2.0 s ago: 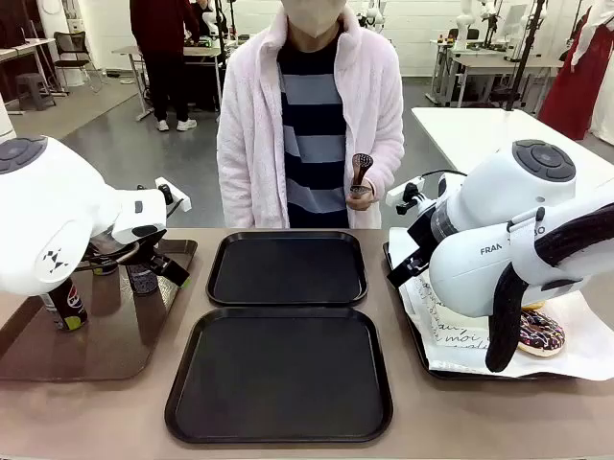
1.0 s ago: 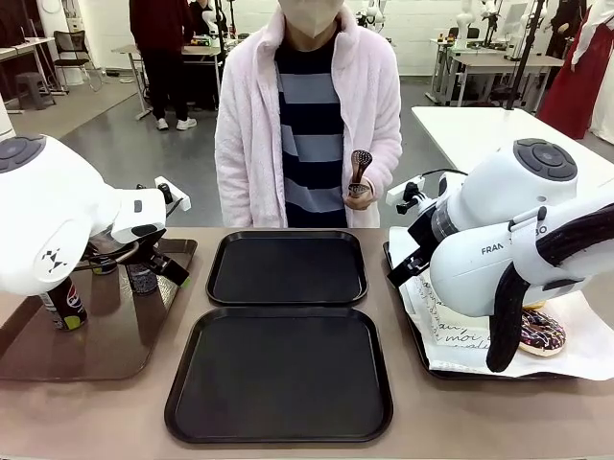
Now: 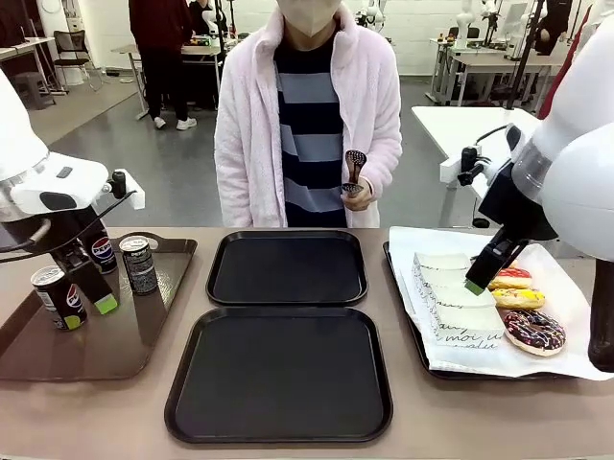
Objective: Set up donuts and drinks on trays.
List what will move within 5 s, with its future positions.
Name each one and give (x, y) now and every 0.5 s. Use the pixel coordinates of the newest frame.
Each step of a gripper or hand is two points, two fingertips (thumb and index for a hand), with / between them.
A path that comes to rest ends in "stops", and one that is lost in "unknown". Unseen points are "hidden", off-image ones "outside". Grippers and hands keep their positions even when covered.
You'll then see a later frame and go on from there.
chocolate glazed donut: (494, 264) (494, 264) (494, 264) (494, 264) (494, 264) (494, 264) (494, 264) (494, 264) (495, 259) (494, 223) (467, 186)
metal tongs: (354, 176) (353, 177) (353, 178) (353, 178) (354, 178) (355, 180) (421, 187) (516, 219) (515, 226) (496, 210) (466, 186)
hand on the left: outside outside outside outside outside outside outside outside (292, 192)/(289, 202) (364, 206)/(366, 217) (412, 235)/(408, 248)
hand on the right: (360, 183)/(343, 198) (359, 184)/(343, 199) (359, 184)/(342, 200) (358, 185)/(341, 200) (359, 185)/(341, 200) (363, 187)/(351, 202) (430, 183)/(430, 199) (510, 206)/(537, 215) (510, 214)/(531, 224) (490, 199)/(511, 206) (457, 180)/(476, 188)
robot's left gripper: (108, 310)/(86, 279) (116, 301)/(94, 279) (28, 203)/(43, 228) outside outside outside outside outside outside (38, 258)/outside (44, 261)/outside
robot's right gripper: (505, 257)/(472, 289) (503, 269)/(469, 292) (585, 251)/(576, 224) outside outside stops

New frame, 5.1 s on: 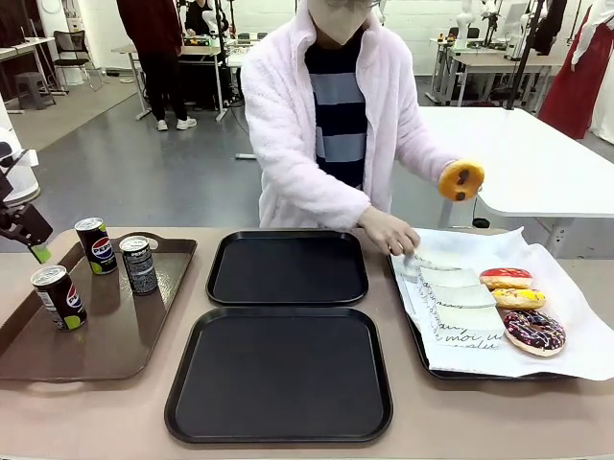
black Pepsi can: (59, 298) (59, 298) (59, 298) (59, 298) (59, 298) (54, 294) (33, 276) (45, 258) (66, 240) (104, 237) (154, 244)
chocolate glazed donut: (460, 180) (381, 171) (314, 180) (288, 198) (300, 228) (332, 269) stops
white printed paper box: (432, 268) (309, 218) (291, 214) (290, 216) (302, 241) (331, 280) stops
metal tongs: (460, 182) (396, 177) (346, 180) (339, 186) (373, 177) (374, 178) (363, 181) (358, 181) (354, 180) (372, 179) (405, 176)
hand on the left: (417, 241)/(412, 254) (293, 201)/(292, 216) (272, 195)/(274, 211) (269, 197)/(272, 213) (280, 219)/(283, 238) (307, 263)/(311, 277) outside outside (246, 225)/(239, 231) (309, 239)/(309, 246) (414, 263)/(426, 272)
hand on the right: (451, 177)/(468, 185) (409, 172)/(408, 192) (369, 176)/(365, 190) (356, 179)/(350, 194) (371, 178)/(366, 198) (367, 176)/(365, 196) (355, 181)/(351, 200) (350, 182)/(345, 201) (347, 183)/(342, 201) (362, 182)/(359, 199) (389, 179)/(390, 195)
robot's left gripper: (42, 261)/outside (48, 261)/outside (65, 278)/(12, 275) (78, 289)/(28, 288) (60, 298)/(56, 298) (62, 295)/(51, 295) (58, 277)/(24, 275) (16, 252)/outside (47, 244)/(8, 239) (158, 229)/(124, 230) (170, 239)/(137, 238)

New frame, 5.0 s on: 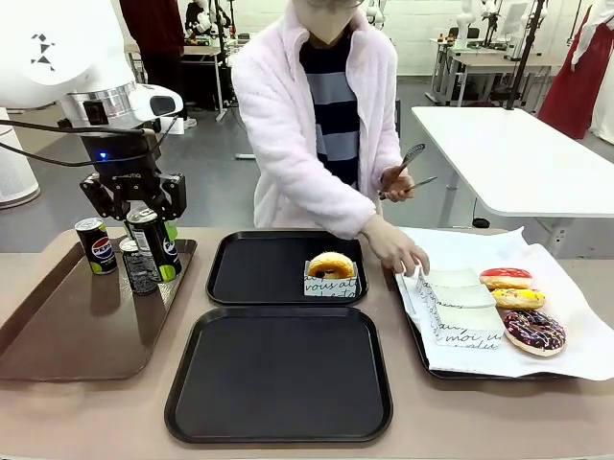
black Pepsi can: (154, 244) (169, 246) (184, 247) (182, 243) (175, 239) (230, 235) (236, 238) (216, 238) (196, 238) (177, 238) (226, 235)
red glazed donut: (506, 280) (506, 280) (506, 280) (500, 277) (493, 273) (351, 179) (296, 193) (308, 258) (320, 324) (332, 389) (332, 389)
white printed paper box: (450, 285) (364, 251) (279, 218) (270, 209) (279, 206) (290, 211) (296, 206) (309, 271) (322, 335) (335, 400) (335, 400)
metal tongs: (405, 176) (433, 194) (462, 211) (487, 225) (512, 238) (382, 173) (342, 182) (353, 180) (364, 177) (374, 174) (352, 181)
hand on the left: (414, 263)/(426, 272) (337, 230)/(344, 243) (260, 198)/(262, 213) (251, 191)/(255, 207) (260, 191)/(266, 207) (270, 195)/(274, 211) (274, 193)/(279, 208) (283, 223)/(285, 241) (292, 253)/(291, 273) (300, 284)/(297, 306) (271, 190)/(266, 199)
hand on the right: (389, 179)/(390, 195) (415, 189)/(424, 204) (442, 199)/(458, 214) (473, 213)/(494, 225) (507, 227)/(530, 237) (405, 168)/(407, 177) (357, 172)/(351, 185) (363, 172)/(359, 186) (368, 173)/(368, 188) (374, 174)/(376, 189) (355, 183)/(354, 201)
robot's left gripper: (170, 239)/(137, 238) (190, 235)/(158, 237) (222, 235)/(192, 240) (107, 263)/(72, 261) (183, 234)/(151, 234) (244, 230)/(218, 231) (250, 234)/(224, 235) (199, 247)/(171, 244) (148, 236)/(119, 233) (190, 232)/(161, 231) (242, 229)/(214, 230)

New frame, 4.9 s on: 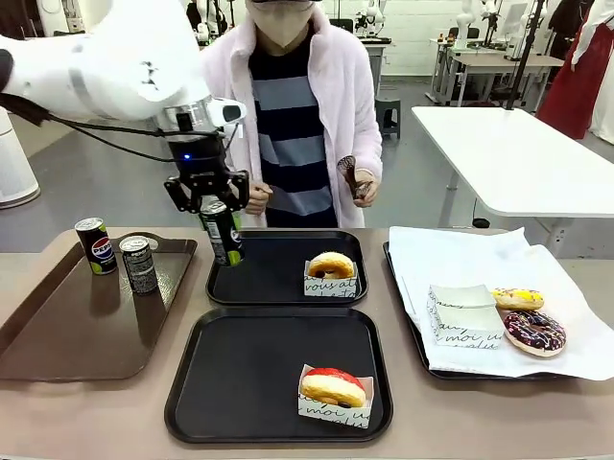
black Pepsi can: (222, 234) (242, 240) (238, 251) (240, 256) stops
yellow glazed donut: (517, 299) (517, 299) (517, 299) (517, 299) (517, 299) (513, 300) (487, 258) (460, 216) (434, 173) (418, 161) (326, 159)
white printed paper box: (460, 304) (460, 304) (460, 304) (460, 304) (460, 304) (460, 306) (459, 306) (458, 306) (457, 306) (373, 197) (299, 202)
metal tongs: (353, 181) (350, 179) (351, 183) (436, 199) (537, 259) (528, 268) (494, 240) (460, 212) (426, 184) (416, 177) (355, 167)
hand on the left: (272, 191)/(267, 199) (267, 187)/(263, 195) (271, 188)/(266, 195) (286, 189)/(282, 196) (291, 188)/(287, 195) (292, 188)/(288, 195) (337, 219)/(336, 228) (382, 251)/(384, 260) (428, 283)/(432, 292) (352, 181)/(350, 196) (279, 186)/(280, 201)
hand on the right: (356, 183)/(355, 201) (351, 181)/(350, 200) (353, 185)/(353, 203) (433, 193)/(451, 204) (522, 240)/(554, 250) (517, 252)/(543, 259) (483, 228)/(503, 238) (449, 204)/(462, 217) (415, 180)/(422, 196) (412, 182)/(413, 197) (372, 168)/(370, 181)
robot's left gripper: (236, 228)/(208, 229) (255, 236)/(230, 236) (252, 247)/(226, 246) (258, 248)/(220, 246) (258, 246)/(216, 244) (222, 245)/(173, 240) (223, 246)/(175, 241) (187, 219)/(139, 220) (156, 201)/(109, 200) (158, 201)/(112, 200) (150, 222)/(108, 215)

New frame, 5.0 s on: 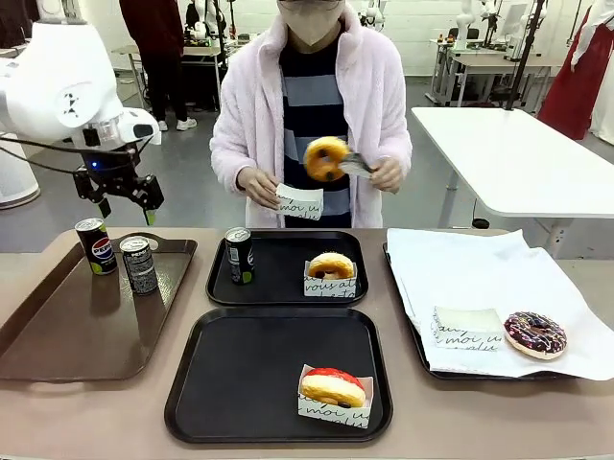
black Pepsi can: (139, 265) (139, 265) (139, 265) (139, 265) (135, 263) (115, 249) (94, 236) (69, 231) (79, 241) (136, 300) (198, 373)
yellow glazed donut: (326, 159) (299, 185) (311, 238) (323, 290) (332, 333) stops
white printed paper box: (299, 202) (299, 198) (311, 251) (322, 303) (331, 345) stops
white printed paper box: (468, 329) (468, 329) (468, 329) (468, 329) (468, 329) (468, 329) (468, 329) (468, 329) (468, 329) (468, 329) (434, 300)
metal tongs: (355, 167) (343, 175) (367, 176) (390, 176) (404, 176) (383, 177) (361, 178) (358, 178) (380, 181) (413, 181) (426, 188)
hand on the left: (279, 186)/(280, 201) (278, 182)/(281, 197) (290, 230)/(291, 249) (302, 278)/(302, 301) (308, 306)/(306, 331) (287, 255)/(285, 272) (267, 204)/(264, 212) (266, 194)/(265, 202) (305, 200)/(301, 208) (387, 245)/(386, 255) (404, 276)/(409, 288)
hand on the right: (372, 168)/(370, 181) (358, 168)/(353, 180) (372, 171)/(369, 185) (387, 175)/(386, 190) (394, 178)/(395, 194) (375, 179)/(374, 196) (356, 181)/(353, 199) (354, 181)/(351, 199) (373, 183)/(371, 200) (398, 182)/(400, 199) (409, 185)/(417, 201)
robot's left gripper: (150, 222)/(108, 215) (151, 237)/(109, 232) (155, 249)/(113, 245) (157, 259)/(114, 258) (143, 265)/(139, 265) (145, 264)/(135, 264) (120, 236)/(89, 233) (78, 229)/(43, 224) (83, 234)/(48, 229) (166, 301)/(136, 293) (210, 376)/(180, 363)

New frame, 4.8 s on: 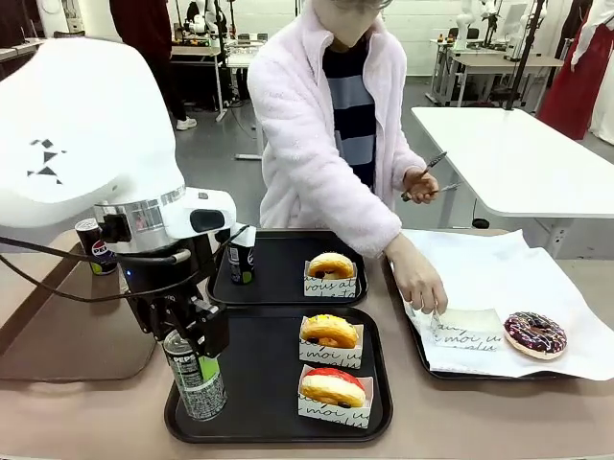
black Pepsi can: (196, 375) (201, 370) (208, 366) (215, 366) (215, 370) stops
chocolate donut with sprinkles: (535, 334) (535, 334) (535, 334) (529, 326) (498, 285) (428, 202) (349, 188) (301, 182) (314, 214) (323, 234) (323, 237)
white printed paper box: (468, 329) (384, 257) (314, 199) (309, 191) (308, 194) (312, 200) (306, 199) (304, 195) (317, 225) (325, 244) (325, 246)
metal tongs: (429, 181) (423, 198) (432, 220) (492, 262) (478, 250) (432, 198) (384, 183) (353, 176) (377, 176) (385, 177) (367, 182)
hand on the left: (436, 302)/(441, 312) (357, 237)/(360, 252) (293, 184)/(294, 202) (289, 177)/(290, 194) (289, 180)/(289, 197) (291, 185)/(292, 201) (285, 182)/(286, 197) (281, 180)/(284, 195) (295, 211)/(298, 224) (289, 219)/(290, 228) (256, 197)/(249, 202)
hand on the right: (410, 181)/(415, 196) (408, 192)/(419, 207) (418, 207)/(434, 222) (465, 243)/(485, 259) (457, 235)/(477, 248) (425, 195)/(441, 207) (393, 180)/(396, 193) (370, 172)/(366, 186) (373, 175)/(369, 190) (369, 179)/(365, 195) (352, 185)/(348, 200)
robot's left gripper: (210, 376)/(180, 363) (210, 377)/(180, 364) (222, 368)/(193, 356) (228, 370)/(201, 358) (227, 376)/(201, 363) (234, 378)/(193, 356) (235, 377)/(193, 355) (237, 368)/(193, 343) (225, 371)/(180, 344) (221, 362)/(175, 338) (130, 260)/(79, 252)

